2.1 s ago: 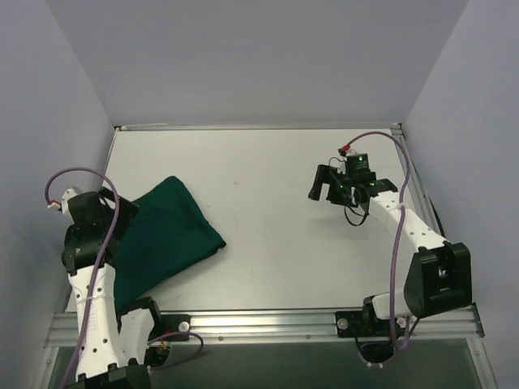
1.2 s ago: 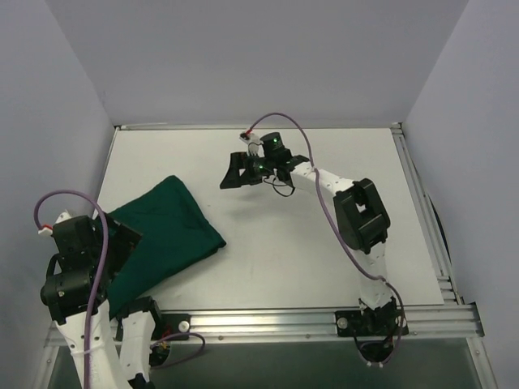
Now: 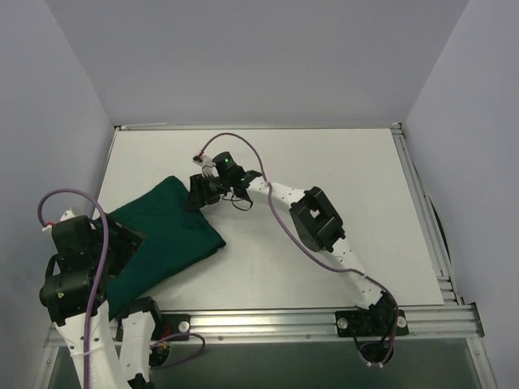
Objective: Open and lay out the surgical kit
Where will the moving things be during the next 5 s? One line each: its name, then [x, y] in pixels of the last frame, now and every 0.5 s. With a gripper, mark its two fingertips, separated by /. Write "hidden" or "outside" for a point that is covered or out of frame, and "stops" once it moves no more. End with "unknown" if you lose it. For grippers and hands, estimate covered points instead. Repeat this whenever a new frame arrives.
green surgical drape: [154, 241] [155, 238] [166, 231] [200, 205] [230, 189] [252, 181] [262, 178] [261, 175] [260, 170] stops
left gripper: [146, 236]/[118, 273] [145, 236]/[118, 271] [142, 235]/[116, 267] [144, 216]/[122, 244] [164, 190]/[142, 211] [184, 175]/[163, 189] [201, 168]/[180, 179] [207, 165]/[192, 172] [209, 162]/[203, 165] [215, 158]/[194, 168] [228, 145]/[209, 153]
right gripper: [185, 210]/[195, 208] [188, 202]/[192, 202] [201, 195]/[206, 195] [243, 178]/[248, 179] [275, 170]/[280, 172] [297, 165]/[302, 167] [306, 162]/[311, 165] [305, 160]/[310, 162] [304, 156]/[309, 158] [297, 161]/[316, 171] [317, 161]/[339, 173]

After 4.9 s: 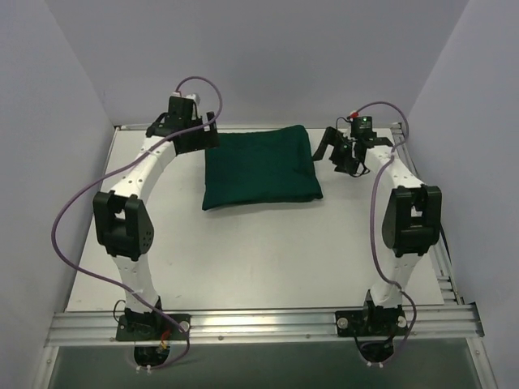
green surgical drape: [261, 168] [261, 168] [261, 168] [261, 168] [261, 168] [261, 168] [261, 168] [256, 165] [248, 161] [230, 168] [214, 173]
left gripper: [217, 144]/[197, 150] [300, 147]/[286, 173] [292, 151]/[283, 176] [287, 145]/[279, 173] [286, 147]/[278, 175] [296, 155]/[287, 184] [299, 158]/[290, 186] [262, 151]/[256, 172] [196, 137]/[193, 149] [141, 162]/[139, 168] [120, 171]/[116, 184]
right gripper: [314, 159]/[336, 170] [338, 176]/[358, 190] [321, 180]/[334, 190] [312, 184]/[318, 191] [310, 173]/[314, 176] [304, 166]/[308, 169] [305, 163]/[310, 167] [304, 156]/[312, 164] [302, 145]/[314, 159] [290, 151]/[305, 163] [249, 163]/[266, 167]

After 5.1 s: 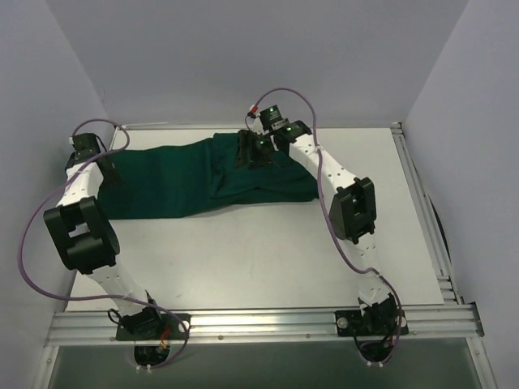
green surgical drape: [210, 173] [210, 173] [210, 173] [210, 173] [210, 173] [211, 171] [212, 168] [213, 168] [213, 168] [217, 167] [234, 166]
left gripper: [118, 171]/[112, 186] [139, 168]/[119, 179] [147, 174]/[123, 189] [153, 178]/[126, 194] [155, 178]/[128, 194] [157, 179]/[130, 196] [156, 183]/[129, 201] [149, 195]/[123, 213] [136, 204]/[119, 218] [126, 203]/[121, 210] [124, 201]/[120, 208]
right gripper: [235, 166]/[252, 168] [216, 185]/[232, 179] [214, 193]/[228, 187] [214, 196]/[225, 192] [216, 193]/[222, 191] [224, 182]/[228, 181] [228, 171]/[237, 169] [219, 177]/[231, 173] [224, 178]/[232, 176] [256, 157]/[261, 157] [329, 132]/[333, 135]

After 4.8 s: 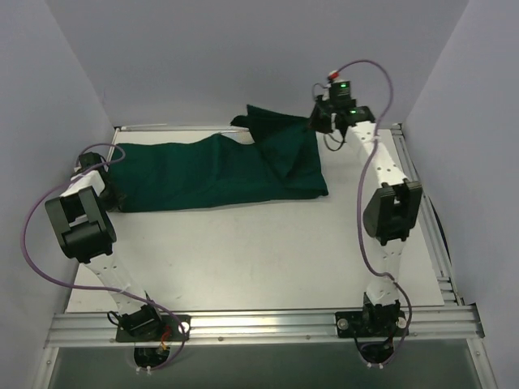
green surgical drape: [225, 165] [251, 168] [263, 170] stops
left gripper: [124, 202]/[120, 208] [124, 200]/[119, 207] [126, 198]/[116, 207] [134, 183]/[113, 197] [141, 169]/[117, 184] [157, 166]/[130, 181] [158, 167]/[131, 182] [161, 168]/[133, 183] [163, 170]/[138, 185] [164, 171]/[138, 186] [162, 161]/[137, 180]
right gripper: [309, 125]/[313, 128] [370, 147]/[374, 150] [390, 150]/[400, 153] [357, 133]/[374, 140] [314, 131]/[330, 144] [317, 128]/[334, 143] [333, 131]/[349, 137] [336, 137]/[348, 141] [343, 139]/[350, 142] [349, 139]/[353, 141] [355, 141]/[359, 143]

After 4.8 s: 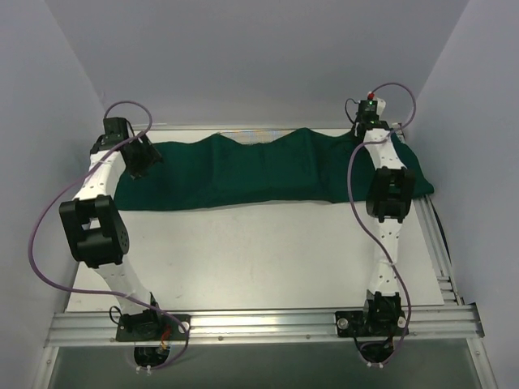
green surgical drape: [264, 170] [271, 174] [274, 176] [274, 175] [269, 172] [265, 171] stops
left gripper: [163, 160]/[137, 177] [161, 162]/[136, 184] [159, 165]/[139, 183] [157, 169]/[143, 178] [146, 181]/[135, 188] [139, 190]/[127, 198] [136, 188]/[121, 204] [135, 168]/[118, 183] [143, 156]/[121, 173] [134, 133]/[109, 147] [135, 139]/[116, 152]
right gripper: [353, 136]/[357, 139] [360, 151]/[364, 153] [361, 153]/[366, 156] [359, 148]/[363, 150] [358, 144]/[362, 147] [359, 142]/[364, 144] [364, 131]/[377, 137] [386, 126]/[399, 136] [376, 135]/[389, 143] [356, 136]/[370, 142] [342, 128]/[357, 135]

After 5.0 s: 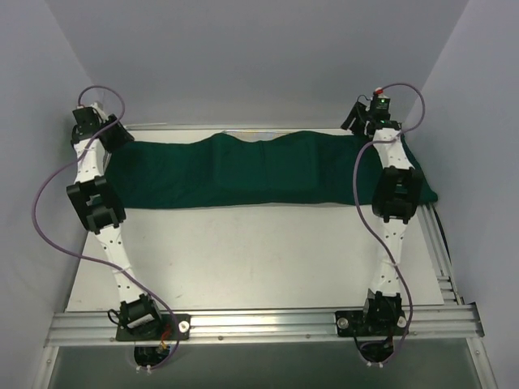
green surgical drape: [264, 172] [264, 172] [264, 172] [264, 172] [264, 171] [264, 171] [265, 172] [267, 174] [274, 181] [282, 189] [287, 194]
left gripper: [134, 139]/[114, 152] [157, 141]/[137, 154] [179, 143]/[161, 157] [189, 145]/[170, 159] [191, 147]/[172, 161] [191, 146]/[173, 160] [188, 144]/[168, 158] [182, 152]/[162, 167] [177, 153]/[157, 170] [173, 150]/[152, 167] [173, 152]/[150, 169]
right gripper: [342, 128]/[358, 135] [333, 125]/[349, 134] [324, 123]/[340, 133] [312, 128]/[326, 138] [313, 137]/[322, 142] [319, 140]/[324, 143] [324, 134]/[330, 138] [335, 153]/[342, 159] [342, 188]/[354, 197] [340, 203]/[362, 214] [349, 204]/[374, 215]

